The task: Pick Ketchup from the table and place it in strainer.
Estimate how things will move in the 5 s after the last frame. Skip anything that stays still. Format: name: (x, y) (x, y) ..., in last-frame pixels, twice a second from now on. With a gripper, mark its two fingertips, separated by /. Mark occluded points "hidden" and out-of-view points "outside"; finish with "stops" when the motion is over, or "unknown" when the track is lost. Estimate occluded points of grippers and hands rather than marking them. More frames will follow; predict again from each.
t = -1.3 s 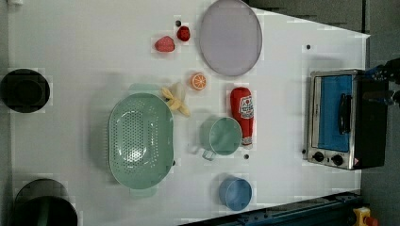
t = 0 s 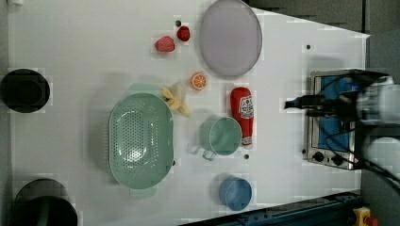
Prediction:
red plush ketchup bottle: (242, 113) (242, 113) (242, 113) (243, 113) (249, 111) (281, 110) (287, 106) (236, 128) (178, 135) (149, 143) (145, 141)
black robot gripper: (285, 105)/(306, 112) (268, 111)/(287, 116) (250, 117)/(267, 119) (236, 122)/(250, 122) (245, 118)/(257, 119) (277, 117)/(290, 118) (280, 115)/(296, 117) (228, 135)/(245, 137) (169, 144)/(186, 148) (141, 146)/(159, 149) (184, 124)/(204, 132)

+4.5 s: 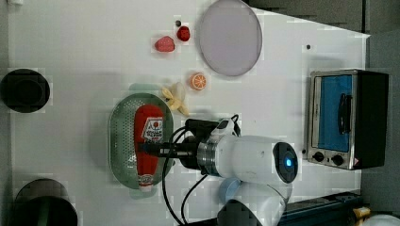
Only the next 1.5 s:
red plush ketchup bottle: (149, 143) (146, 142) (142, 140) (141, 139)
black robot gripper: (139, 147)/(157, 150) (182, 125)/(202, 133) (224, 103)/(247, 116) (248, 91)/(273, 106)

